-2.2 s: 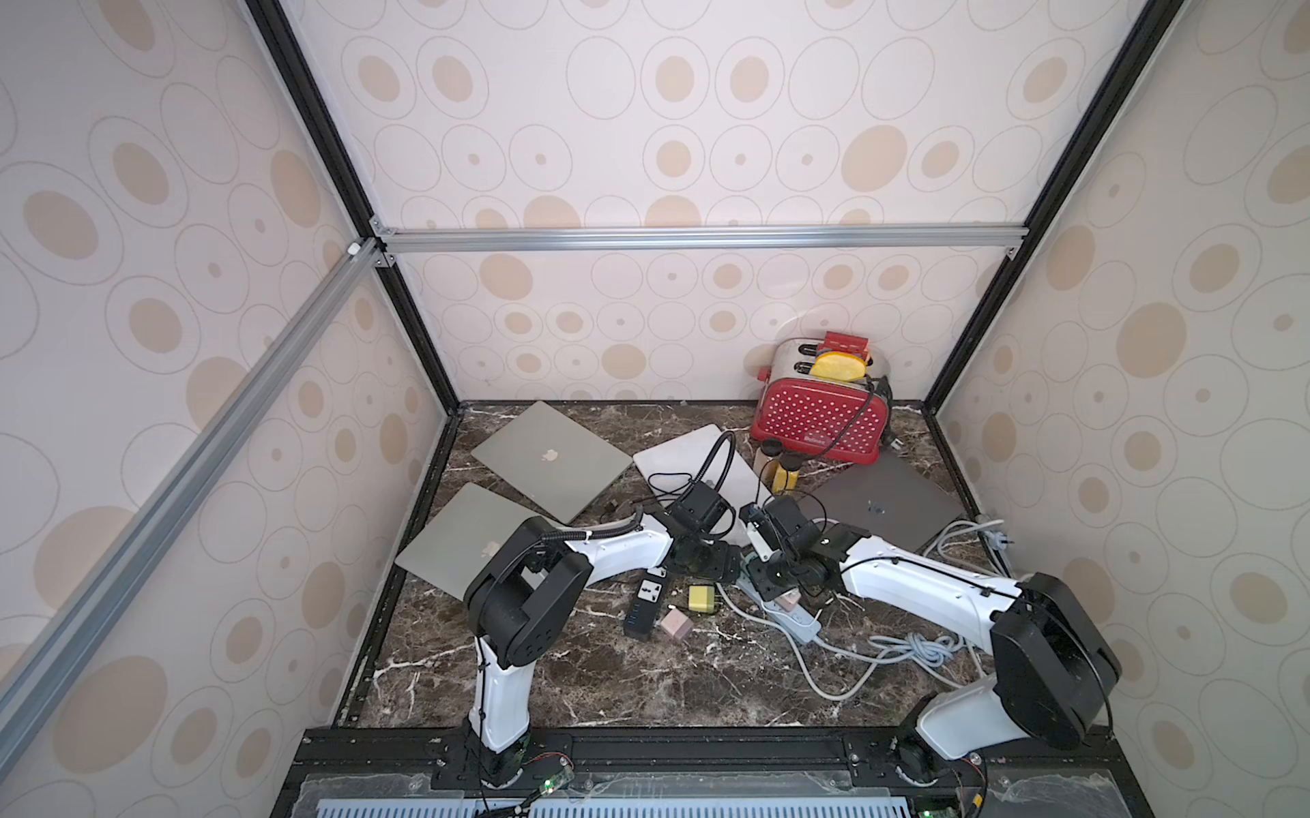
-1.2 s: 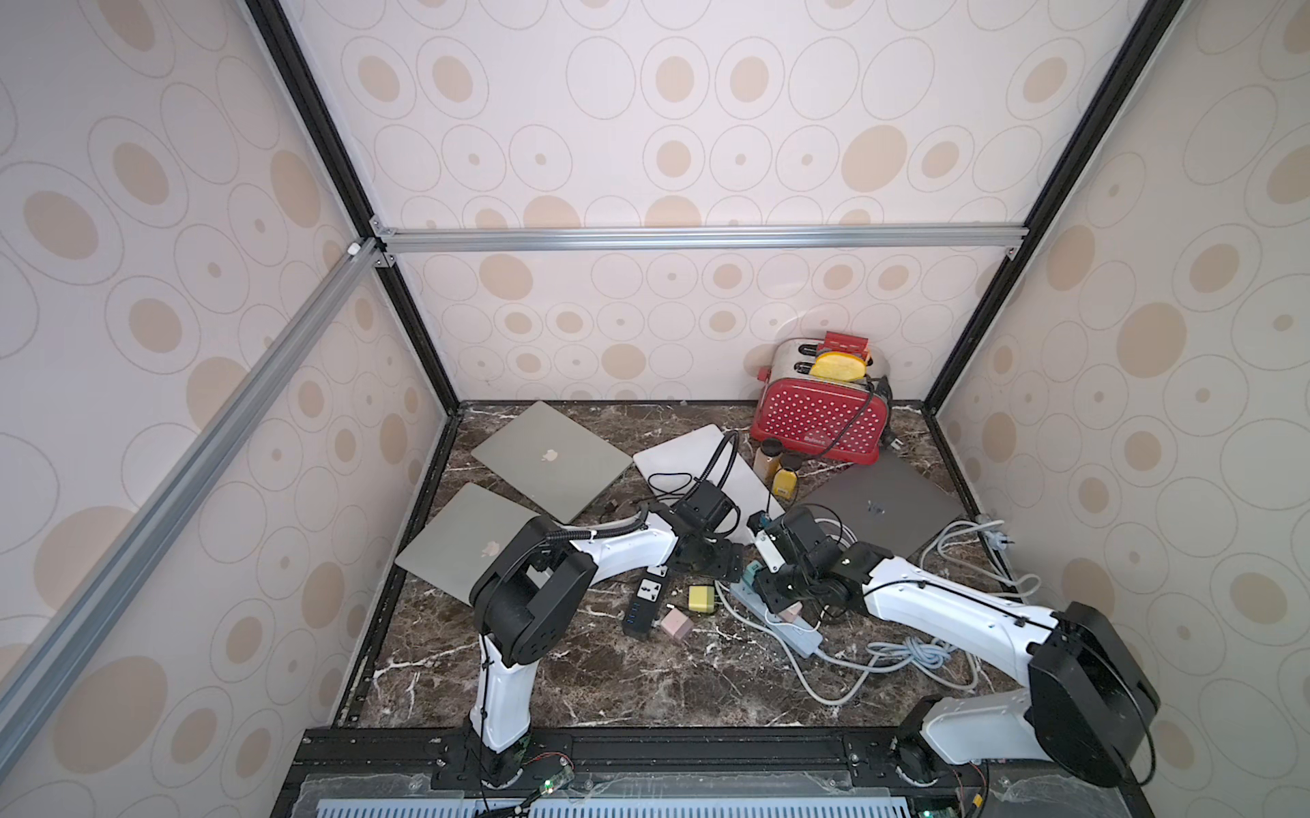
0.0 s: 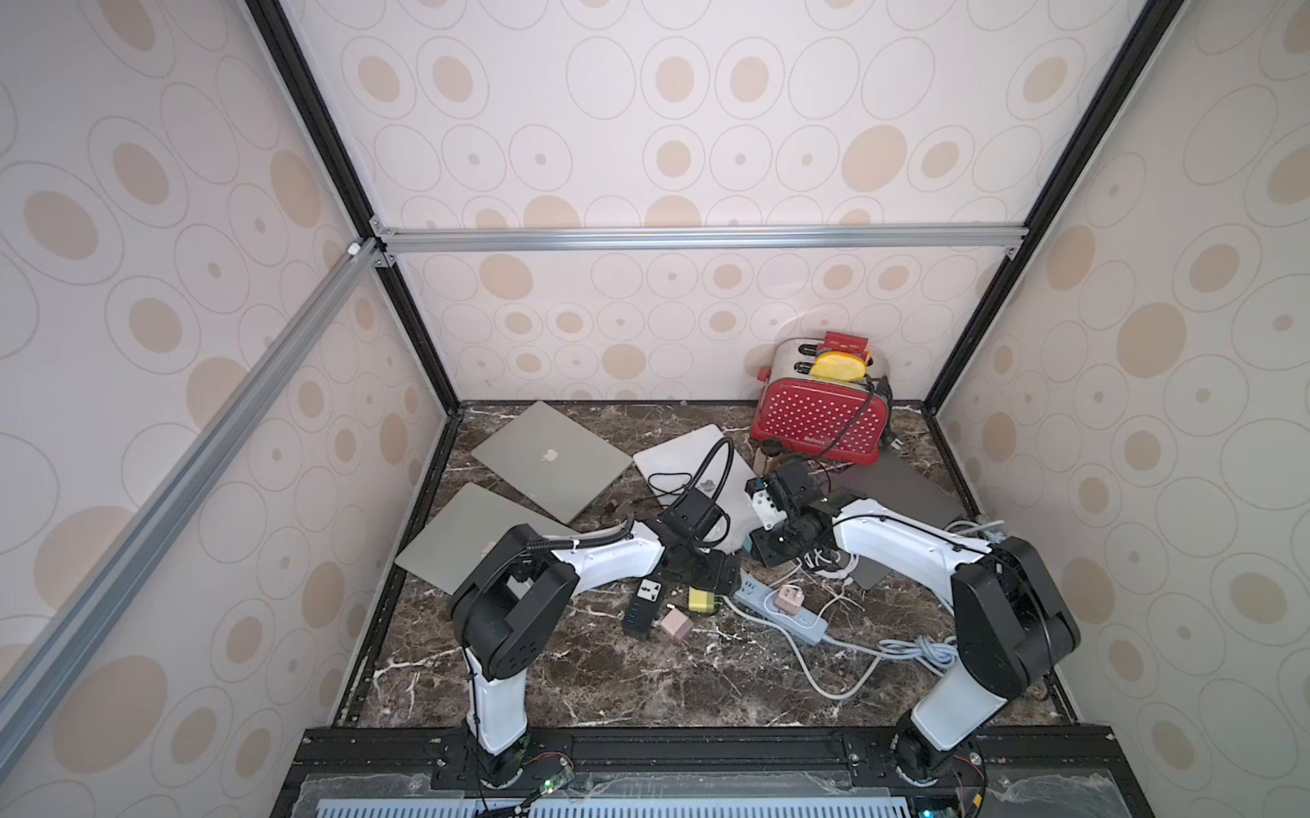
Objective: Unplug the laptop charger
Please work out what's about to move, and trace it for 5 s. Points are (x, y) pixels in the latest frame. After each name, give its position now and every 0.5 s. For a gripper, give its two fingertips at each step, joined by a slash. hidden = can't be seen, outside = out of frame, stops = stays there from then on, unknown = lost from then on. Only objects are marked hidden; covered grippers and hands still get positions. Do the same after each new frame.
robot's left gripper: (694, 577)/(739, 582) (695, 554)/(738, 567) (778, 499)/(817, 520) (813, 562)/(842, 582) (817, 584)/(840, 601) (821, 595)/(836, 605) (827, 603)/(828, 603) (817, 606)/(818, 606) (814, 584)/(830, 595) (730, 551)/(770, 567) (711, 576)/(750, 588)
robot's right gripper: (755, 554)/(765, 551) (766, 543)/(791, 539) (843, 532)/(872, 541) (866, 537)/(893, 551) (850, 547)/(874, 561) (849, 557)/(874, 573) (843, 551)/(865, 566) (841, 549)/(863, 563) (842, 553)/(864, 567) (817, 549)/(840, 554) (788, 588)/(807, 585)

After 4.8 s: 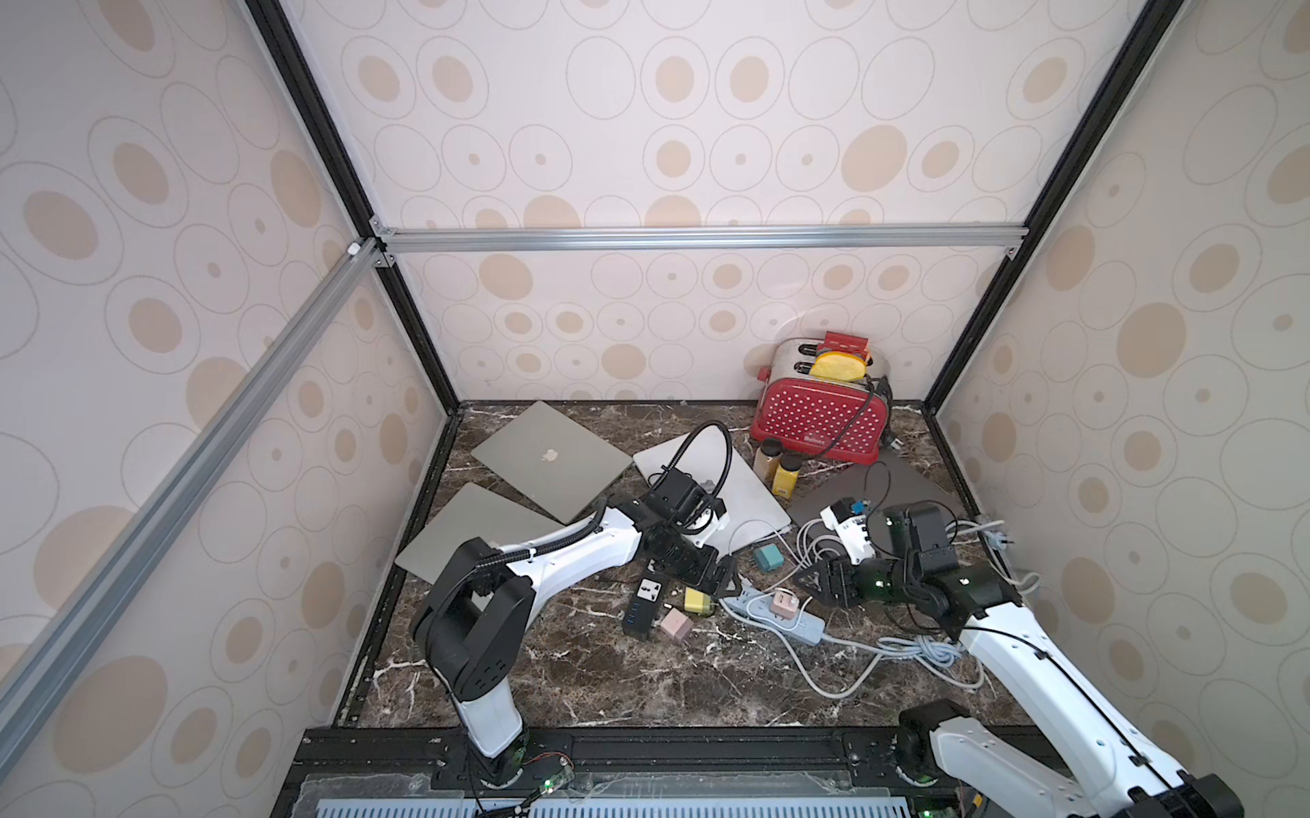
robot's left gripper: (700, 577)/(740, 589) (732, 579)/(771, 589) (738, 586)/(775, 595) (746, 582)/(783, 591) (740, 580)/(777, 594) (745, 582)/(782, 594) (748, 582)/(785, 594) (748, 580)/(787, 593) (748, 581)/(788, 597) (745, 572)/(785, 592) (696, 573)/(739, 588)
robot's right gripper: (795, 576)/(817, 575) (787, 601)/(803, 596) (787, 596)/(794, 594) (789, 592)/(790, 591) (789, 591)/(789, 591) (792, 592)/(792, 592) (796, 592)/(796, 592) (798, 554)/(798, 554) (848, 575)/(848, 575) (833, 582)/(861, 585) (791, 576)/(814, 573)

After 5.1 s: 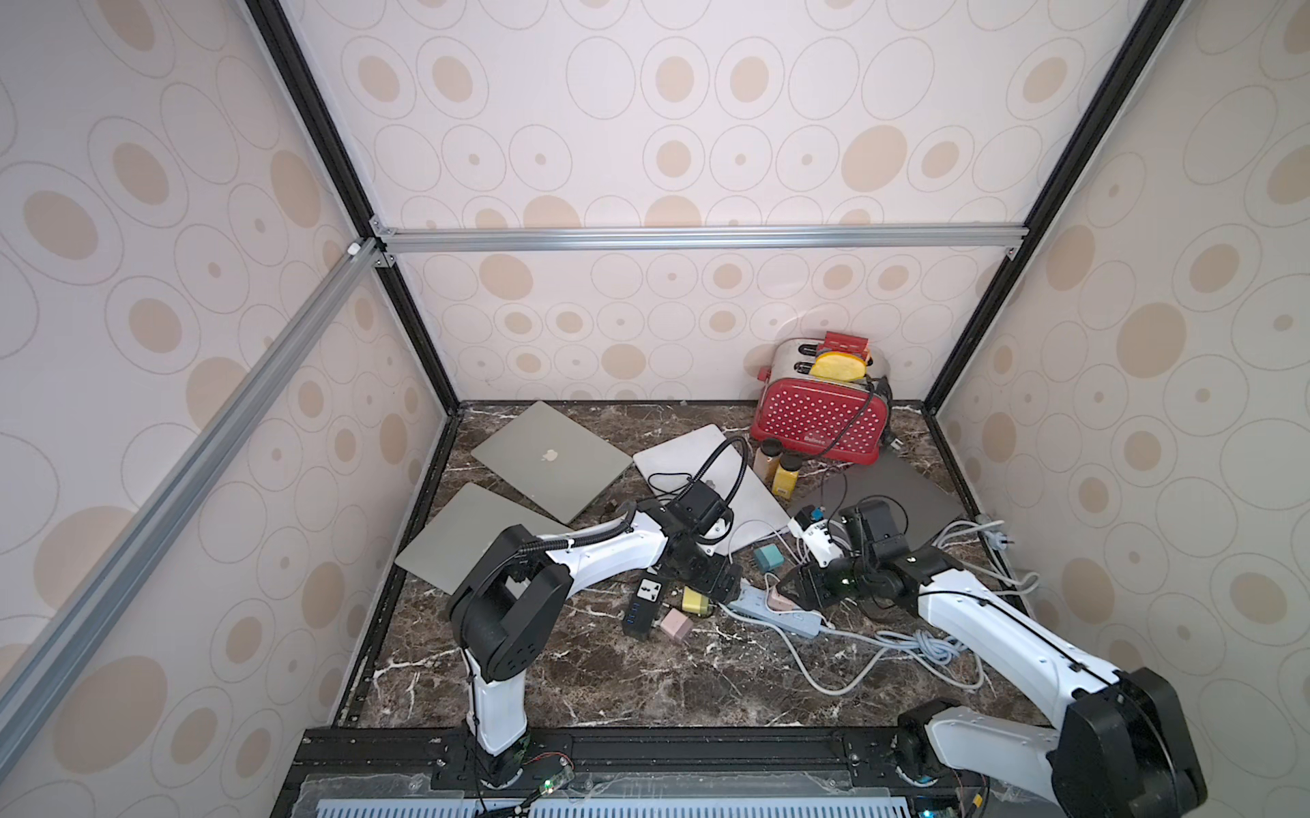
pink charger with white cable: (782, 599) (782, 599) (782, 599) (782, 599) (783, 596) (778, 595) (775, 596) (776, 596) (775, 593) (774, 587) (778, 556)
robot's left gripper: (695, 577)/(737, 593) (697, 580)/(737, 593) (703, 576)/(743, 589) (705, 576)/(745, 588) (711, 576)/(750, 586) (712, 579)/(751, 588) stops

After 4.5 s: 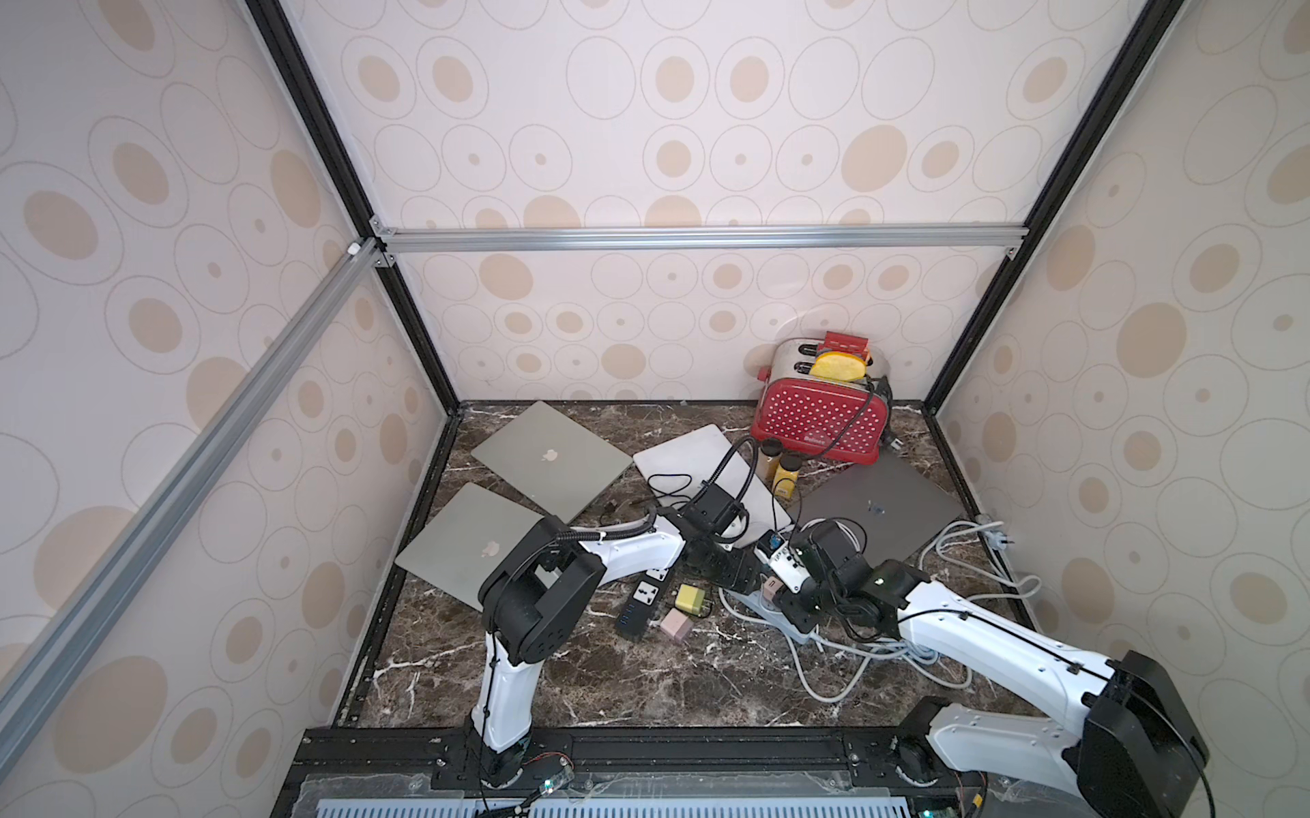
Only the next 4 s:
pink charger with white cable: (774, 589) (778, 558) (800, 546) (798, 559) stops
robot's left gripper: (720, 582)/(757, 591) (720, 582)/(757, 591) (719, 583)/(761, 595) (700, 585)/(743, 600) (612, 487)/(667, 495) (491, 499)/(544, 492) (478, 525)/(527, 517) stops
robot's right gripper: (776, 599)/(785, 592) (772, 580)/(781, 573) (800, 556)/(811, 553) (789, 572)/(810, 568) (813, 504)/(865, 494) (871, 506)/(922, 512) (861, 495)/(910, 494) (847, 520)/(895, 518) (858, 513)/(908, 515)

